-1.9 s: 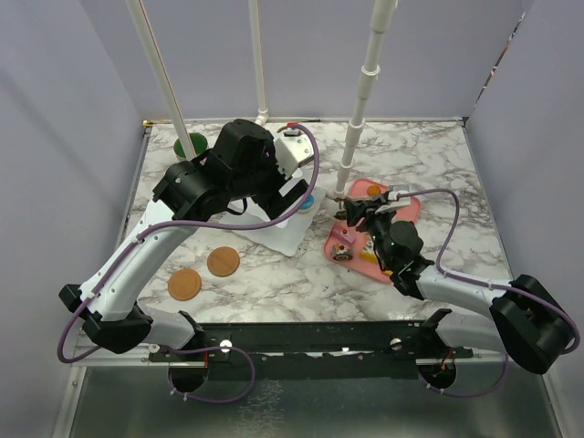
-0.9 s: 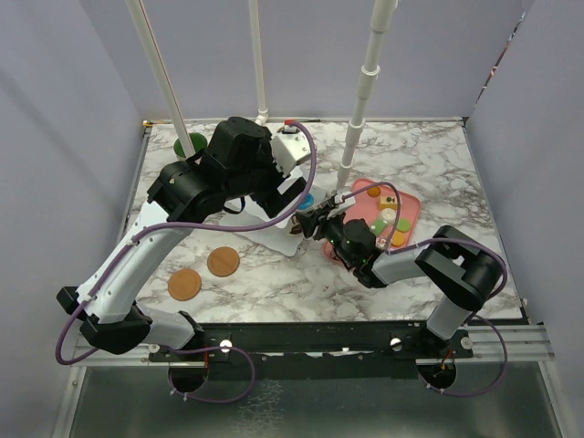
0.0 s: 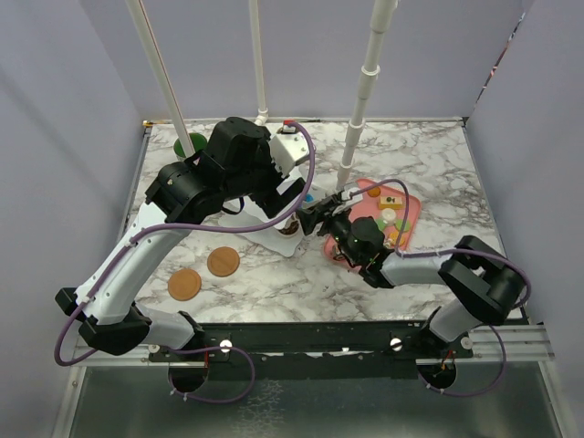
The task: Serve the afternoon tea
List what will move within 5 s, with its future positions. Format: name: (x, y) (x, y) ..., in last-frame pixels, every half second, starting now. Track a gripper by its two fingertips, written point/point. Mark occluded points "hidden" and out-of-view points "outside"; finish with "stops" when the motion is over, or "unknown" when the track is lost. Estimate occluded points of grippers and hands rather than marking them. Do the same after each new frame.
white donut: (388, 215) hidden hidden hidden hidden hidden hidden hidden hidden (369, 199) (367, 199)
metal serving tongs: (321, 206) (360, 203) (375, 203) (378, 205) (380, 205) (384, 206) (389, 207) (395, 203) (395, 200) (390, 192) (388, 190)
robot's left gripper: (270, 165)/(292, 198) (270, 165)/(292, 198) (249, 148)/(269, 167) (231, 129)/(255, 146) (250, 124)/(269, 138) (261, 141)/(272, 144) (266, 145)/(267, 145) (254, 145)/(256, 145) (246, 142)/(277, 147) (237, 139)/(266, 158) (243, 135)/(260, 164)
robot's right gripper: (297, 208)/(317, 200) (340, 200)/(363, 199) (363, 196)/(388, 198) (369, 198)/(393, 201) (371, 198)/(395, 201) (374, 198)/(399, 202) (381, 202)/(406, 208) (385, 196)/(409, 204) (383, 196)/(397, 199) (381, 188)/(394, 190) (375, 188)/(388, 189)

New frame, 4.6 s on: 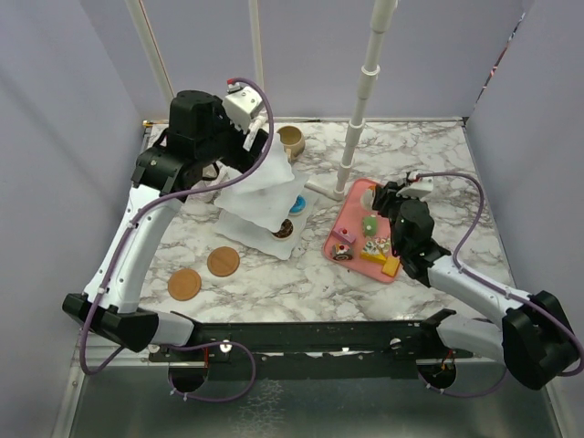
chocolate donut: (283, 228) (283, 228) (283, 228) (283, 228) (283, 228) (289, 228) (297, 225) stops
white donut: (369, 199) (367, 199) (365, 199) (363, 199) (364, 199) (361, 200) (350, 203) (329, 216) (306, 233) (291, 242) (286, 243)
metal serving tongs: (389, 190) (387, 190) (386, 191) (385, 192) (386, 192) (383, 193) (374, 195) (355, 203) (335, 217) (320, 225) (315, 227)
robot's left gripper: (233, 132)/(262, 154) (242, 141)/(256, 168) (244, 164)/(254, 185) (253, 149)/(263, 170) (257, 151)/(264, 166) (270, 161)/(270, 161) (281, 159)/(282, 159) (262, 164)/(263, 164) (253, 165)/(276, 166) (242, 163)/(268, 173) (259, 168)/(273, 186)
robot's right gripper: (379, 186)/(393, 187) (375, 188)/(388, 189) (377, 186)/(390, 187) (377, 186)/(390, 187) (378, 186)/(391, 187) (376, 186)/(388, 187) (364, 189)/(376, 188) (341, 202)/(352, 199) (315, 220)/(325, 214) (301, 233)/(310, 227) (297, 230)/(307, 225)

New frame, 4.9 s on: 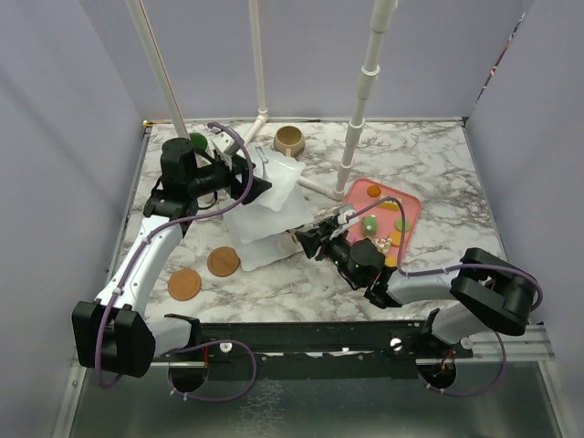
white tiered cake stand: (267, 209) (267, 209) (267, 209) (274, 217) (277, 220) (276, 220) (273, 219) stops
white donut: (287, 243) (285, 241) (283, 240) (299, 242) (303, 244) (304, 242) (302, 238) stops
chocolate swirl roll cake: hidden hidden hidden (342, 252) (342, 252) (341, 251) (337, 249) (334, 248) (334, 248) (331, 246) (328, 244)
metal serving tongs: (316, 227) (314, 226) (312, 226) (333, 222) (357, 226) (360, 227) (356, 231) (352, 234) (348, 232) stops
robot's left gripper: (256, 165)/(271, 183) (268, 169)/(277, 186) (269, 171)/(275, 180) (280, 170)/(282, 171) (281, 175)/(283, 176) (283, 177)/(285, 178) (273, 173)/(277, 175) (269, 168)/(293, 181) (268, 171)/(290, 186) stops
robot's right gripper: (297, 231)/(307, 225) (292, 229)/(303, 223) (291, 227)/(309, 219) (320, 220)/(338, 214) (345, 224)/(364, 220) (351, 226)/(370, 223) (348, 226)/(366, 222) (340, 235)/(358, 229) (338, 233)/(355, 226) (335, 233)/(352, 226) (334, 230)/(349, 224)

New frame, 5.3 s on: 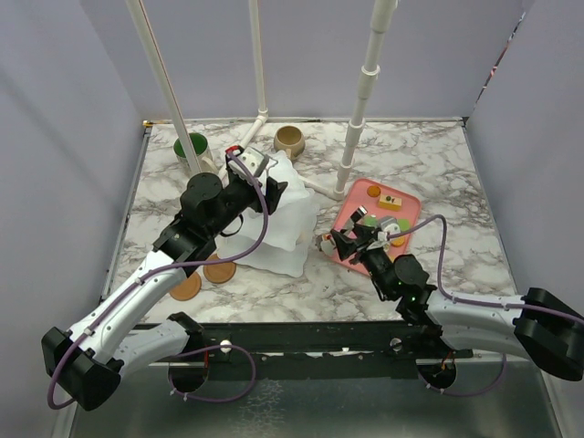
chocolate swirl roll cake: (326, 243) (306, 251) (293, 257) (286, 257) (286, 257) (281, 255) (274, 252) (268, 250) (268, 250) (281, 249) (289, 248)
metal serving tongs: (345, 229) (320, 233) (304, 237) (300, 240) (302, 243) (313, 244) (326, 244) (338, 243) (348, 240) (356, 236) (358, 229)
robot's left gripper: (264, 166)/(287, 182) (263, 165)/(286, 181) (261, 165)/(285, 181) (260, 166)/(283, 183) (260, 168)/(283, 185) (259, 168)/(282, 184) (253, 166)/(276, 180) (256, 163)/(274, 178) (276, 165)/(283, 174) (280, 160)/(281, 162) (282, 163)/(284, 164)
robot's right gripper: (332, 229)/(346, 222) (308, 237)/(318, 228) (292, 239)/(303, 230) (289, 241)/(299, 231) (291, 247)/(304, 235) (289, 250)/(304, 236) (302, 243)/(318, 229) (326, 243)/(343, 231) (336, 239)/(355, 229) (343, 235)/(362, 229) (357, 220)/(377, 217)

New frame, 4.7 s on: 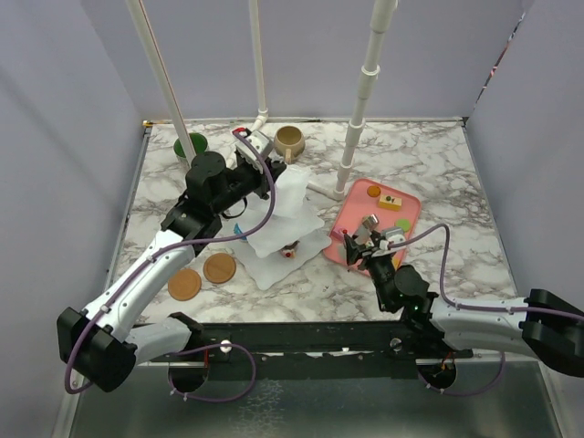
blue donut: (243, 230) (243, 230) (243, 230) (243, 230) (243, 230) (242, 230) (242, 231) (242, 231) (242, 231) (242, 231) (250, 244)
pink cake slice: (341, 235) (341, 235) (342, 235) (342, 232) (329, 236) (316, 240) (311, 242) (311, 243) (310, 244) (312, 243) hidden
metal serving tongs: (359, 235) (358, 226) (358, 217) (358, 212) (346, 213) (333, 214) (329, 219) (329, 223) (331, 223) (337, 224) (343, 227)
robot's left gripper: (285, 163)/(286, 164) (281, 162)/(283, 164) (274, 159)/(287, 169) (271, 159)/(287, 173) (271, 159)/(287, 173) (271, 160)/(287, 172) (270, 160)/(286, 173) (270, 161)/(286, 174) (269, 163)/(285, 177) (278, 167)/(292, 187) (316, 168)/(326, 191)
robot's right gripper: (347, 232)/(367, 227) (353, 219)/(373, 215) (347, 215)/(364, 210) (348, 213)/(359, 209) (333, 211)/(343, 207) (319, 218)/(328, 214) (318, 219)/(327, 214) (315, 225)/(326, 219) (314, 225)/(329, 217) (325, 221)/(340, 210) (326, 233)/(339, 220)

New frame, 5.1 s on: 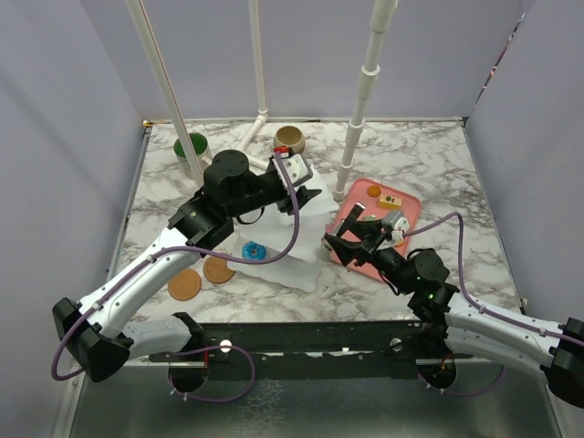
metal serving tongs: (343, 227) (340, 227) (334, 226) (327, 229) (339, 229) (364, 219) (380, 213) (387, 213) (390, 215) (392, 216) (394, 217)
robot's left gripper: (312, 168)/(323, 191) (286, 174)/(300, 197) (262, 163)/(289, 199) (295, 148)/(314, 189) (337, 170)/(345, 215) (319, 148)/(339, 192) (256, 152)/(291, 177) (263, 162)/(297, 179) (263, 153)/(292, 163) (275, 149)/(287, 153) (278, 138)/(285, 141)
robot's right gripper: (326, 234)/(339, 221) (323, 233)/(336, 220) (319, 232)/(331, 218) (309, 235)/(318, 217) (305, 248)/(312, 226) (332, 228)/(346, 210) (357, 212)/(375, 204) (367, 211)/(384, 206) (371, 212)/(388, 208) (372, 214)/(389, 211) (376, 216)/(393, 216)

